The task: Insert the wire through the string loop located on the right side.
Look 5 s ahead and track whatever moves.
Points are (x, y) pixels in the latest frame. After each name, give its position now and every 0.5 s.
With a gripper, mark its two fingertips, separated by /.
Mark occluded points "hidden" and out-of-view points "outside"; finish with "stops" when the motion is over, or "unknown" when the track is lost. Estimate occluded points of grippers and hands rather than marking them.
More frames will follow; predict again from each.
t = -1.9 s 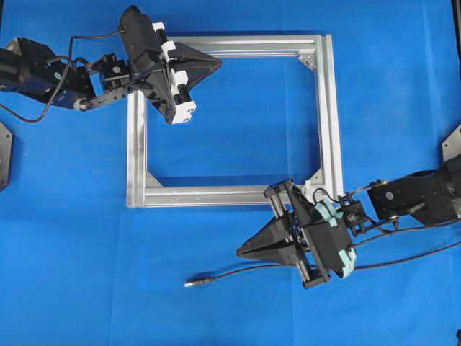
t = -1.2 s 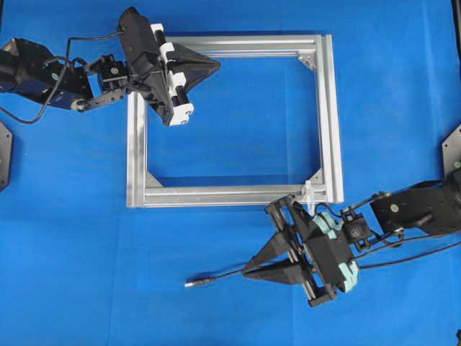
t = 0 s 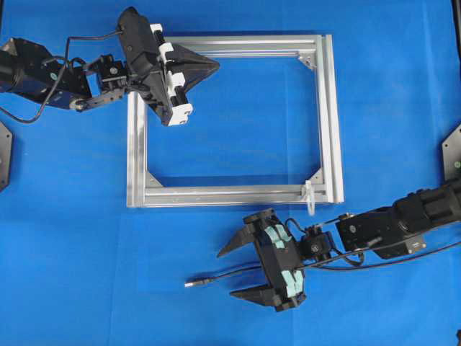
black wire with plug: (323, 267) (323, 267) (323, 266) (323, 265) (324, 265) (324, 265) (325, 264) (336, 256) (363, 240) (380, 224) (385, 211)
robot's right gripper: (223, 301)/(211, 255) (216, 282)/(214, 272) (215, 278)/(214, 276) (219, 278)/(219, 277) (222, 278)/(221, 276) (222, 277)/(222, 276) (222, 277)/(221, 276) (239, 271)/(238, 269) (302, 254)/(301, 253) (354, 235)/(354, 234) (366, 230)/(366, 229)

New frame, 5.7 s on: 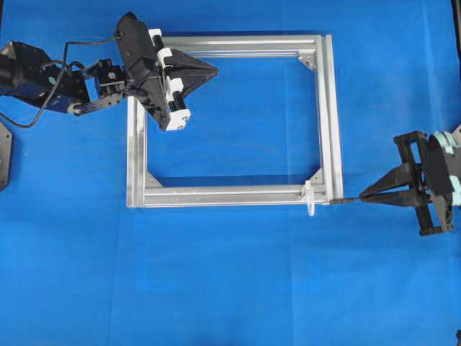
black wire with plug: (393, 192) (392, 191) (391, 190) (390, 190) (390, 190) (390, 190) (385, 191) (377, 194) (374, 196) (370, 197) (370, 197)
robot's left gripper: (211, 73)/(212, 76) (211, 73)/(212, 76) (211, 73)/(212, 76) (211, 74)/(212, 77) (211, 74)/(212, 77) (211, 74)/(212, 77) (211, 74)/(212, 77) (211, 74)/(212, 77) (212, 77)/(213, 80) (219, 149)/(220, 153) (213, 203)/(212, 207)
robot's right gripper: (358, 201)/(358, 199) (357, 196)/(356, 195) (356, 196)/(356, 195) (356, 196)/(356, 195) (356, 196)/(356, 195) (356, 196)/(356, 195) (350, 196)/(350, 195) (319, 198)/(319, 197) (313, 200)/(313, 199) stops

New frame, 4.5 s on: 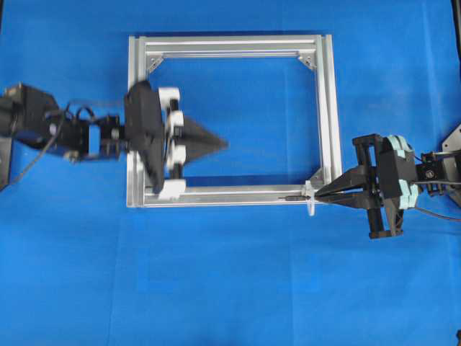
robot's left gripper: (219, 147)/(220, 151) (213, 203)/(212, 207) (242, 200)/(241, 203) (291, 204)/(291, 207) (296, 202)/(296, 211) (298, 180)/(297, 229) (291, 181)/(291, 227) (291, 181)/(291, 227) (291, 184)/(290, 224) (290, 200)/(290, 207) (290, 201)/(290, 208)
robot's right gripper: (313, 199)/(313, 198) (313, 200)/(313, 198) (313, 199)/(313, 198) (313, 199)/(313, 198) (313, 199)/(313, 198) (313, 199)/(313, 198) (313, 200)/(313, 199) (313, 199)/(313, 198) (313, 200)/(313, 198) (313, 200)/(313, 198) (315, 214)/(312, 184)

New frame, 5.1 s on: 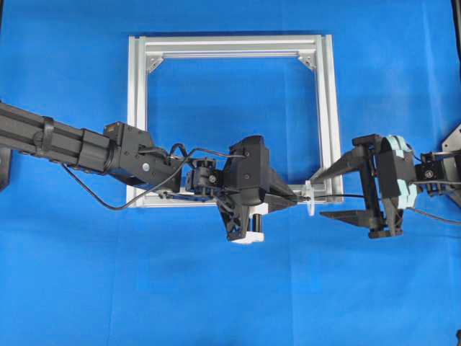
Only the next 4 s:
black wire with plug: (370, 198) (365, 198) (337, 207) (309, 211) (285, 207) (285, 202) (291, 198) (297, 198) (301, 199)
robot's left gripper: (290, 201)/(290, 208) (285, 201)/(284, 208) (233, 196)/(233, 204) (162, 192)/(161, 199) (113, 188)/(112, 195) (106, 190)/(105, 197) (110, 172)/(101, 215) (114, 167)/(104, 212) unknown
robot's right gripper: (315, 218)/(311, 180) (315, 224)/(311, 174) (315, 224)/(311, 175) (314, 226)/(309, 177) (311, 226)/(306, 177) (310, 227)/(306, 177) (308, 228)/(303, 179) (313, 222)/(308, 171) unknown

